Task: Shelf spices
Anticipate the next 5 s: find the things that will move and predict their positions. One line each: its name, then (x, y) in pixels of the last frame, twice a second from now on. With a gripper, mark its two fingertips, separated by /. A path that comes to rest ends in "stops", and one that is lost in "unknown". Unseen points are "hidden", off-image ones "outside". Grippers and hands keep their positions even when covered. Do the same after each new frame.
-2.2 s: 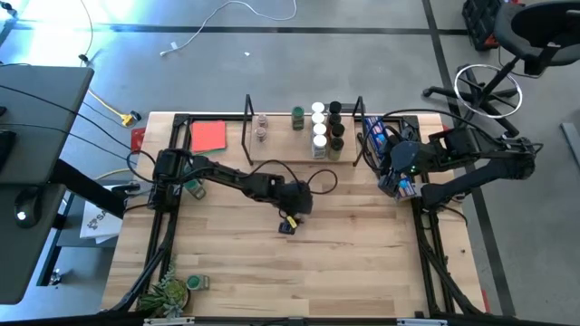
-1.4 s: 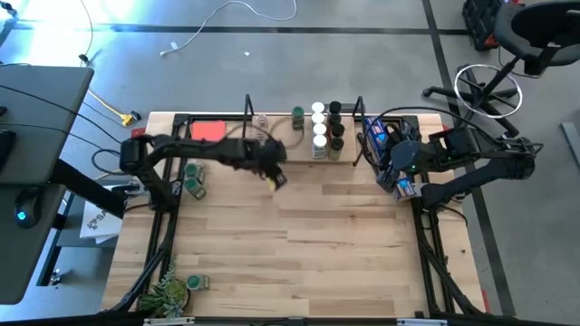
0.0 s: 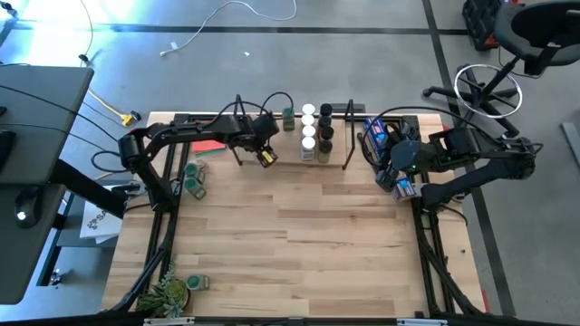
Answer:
robot's left gripper: (259, 140)/(267, 150) (267, 149)/(267, 159) (261, 147)/(260, 149) (261, 151)/(261, 153) (256, 149)/(255, 150) (250, 144)/(250, 146) (248, 138)/(248, 140) (249, 118)/(251, 124) (205, 146)/(212, 151) (188, 153)/(201, 160) (193, 154)/(206, 158)

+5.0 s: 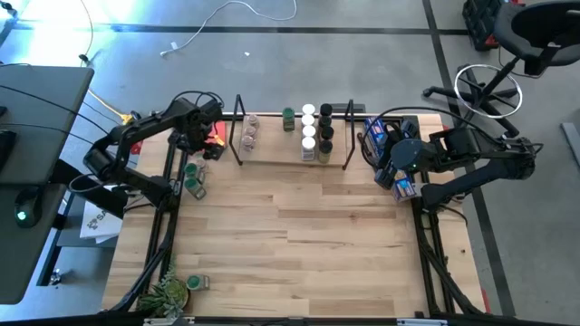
robot's left gripper: (193, 154)/(206, 158) (195, 161)/(207, 166) (198, 158)/(206, 162) (195, 116)/(204, 121) (240, 112)/(245, 121) (264, 145)/(260, 154) (261, 143)/(259, 152) (254, 145)/(251, 153) (254, 148)/(251, 156) (253, 145)/(251, 156) (251, 140)/(248, 153)

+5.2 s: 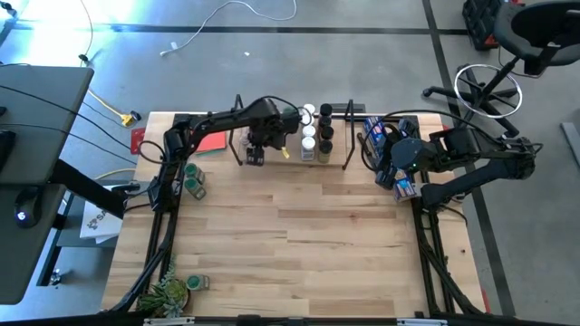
robot's left gripper: (253, 139)/(251, 152) (258, 125)/(263, 135) (254, 122)/(256, 125) (260, 130)/(260, 131) (254, 139)/(254, 139) (246, 136)/(246, 136) (244, 135)/(244, 135) (247, 137)/(247, 137) (249, 135)/(249, 135) stops

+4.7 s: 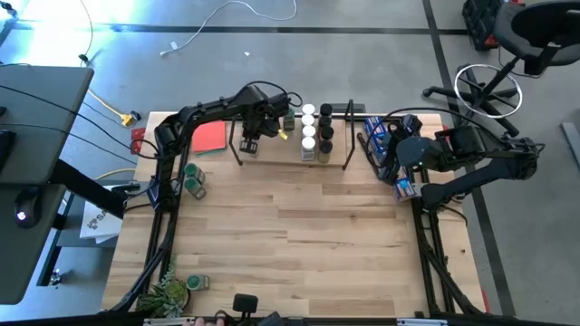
robot's left gripper: (251, 135)/(251, 135) (253, 128)/(253, 128) (257, 149)/(257, 149) (251, 150)/(251, 150) (245, 147)/(245, 147) (257, 128)/(257, 128) (267, 129)/(267, 129) (234, 148)/(237, 150) (202, 210)/(212, 215) (182, 261)/(181, 274) (200, 265)/(197, 280)
robot's right gripper: (372, 152)/(378, 139) (372, 152)/(378, 139) (372, 152)/(378, 139) (372, 152)/(378, 139) (372, 152)/(378, 139) (372, 151)/(378, 139) (371, 151)/(377, 138) (365, 149)/(371, 135) (364, 149)/(369, 136) (357, 151)/(361, 137) (352, 147)/(359, 135)

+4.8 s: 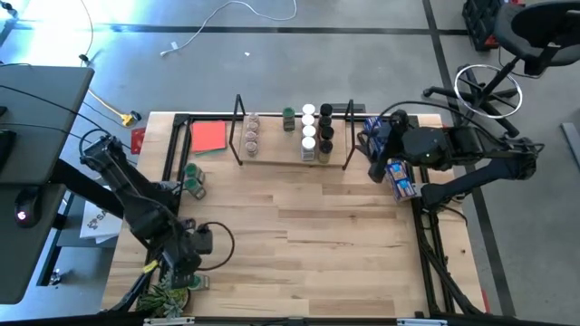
green-lidded spice jar: (198, 283) (198, 283) (201, 283) (206, 282) (209, 281) (210, 277) (213, 274) hidden hidden hidden hidden
robot's left gripper: (196, 258)/(195, 270) (196, 263)/(189, 283) (193, 265)/(186, 286) (203, 275)/(196, 296) (217, 268)/(216, 288) (211, 267)/(210, 286) (213, 269)/(211, 282) (241, 246)/(243, 257) (252, 215)/(261, 223) (263, 217)/(274, 222) (269, 209)/(279, 218)
robot's right gripper: (355, 146)/(361, 133) (344, 154)/(352, 143) (339, 168)/(346, 159) stops

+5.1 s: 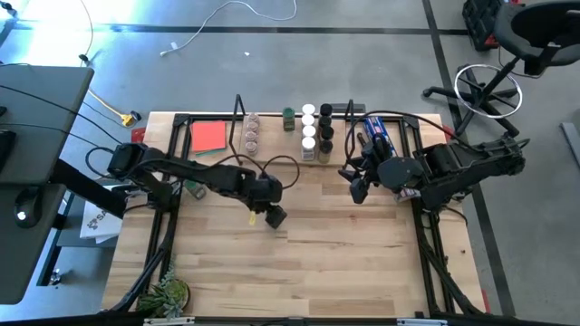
green-lidded spice jar: hidden (273, 218) (273, 218) (273, 218) (273, 218) (273, 218) (273, 218) hidden hidden (285, 145) (287, 139)
robot's left gripper: (271, 207)/(281, 217) (272, 202)/(278, 216) (242, 224)/(238, 241) (253, 226)/(250, 242) (257, 218)/(252, 236) (269, 209)/(265, 226) (281, 212)/(273, 229) (278, 215)/(276, 226) (284, 148)/(286, 159) (288, 132)/(290, 142) (290, 124)/(291, 137)
robot's right gripper: (339, 171)/(346, 162) (339, 171)/(346, 162) (339, 173)/(346, 163) (339, 177)/(345, 167) (339, 178)/(346, 168) (339, 177)/(346, 168) (339, 177)/(345, 168) (339, 174)/(346, 166) (341, 169)/(348, 159) (346, 158)/(353, 147) (348, 137)/(357, 130)

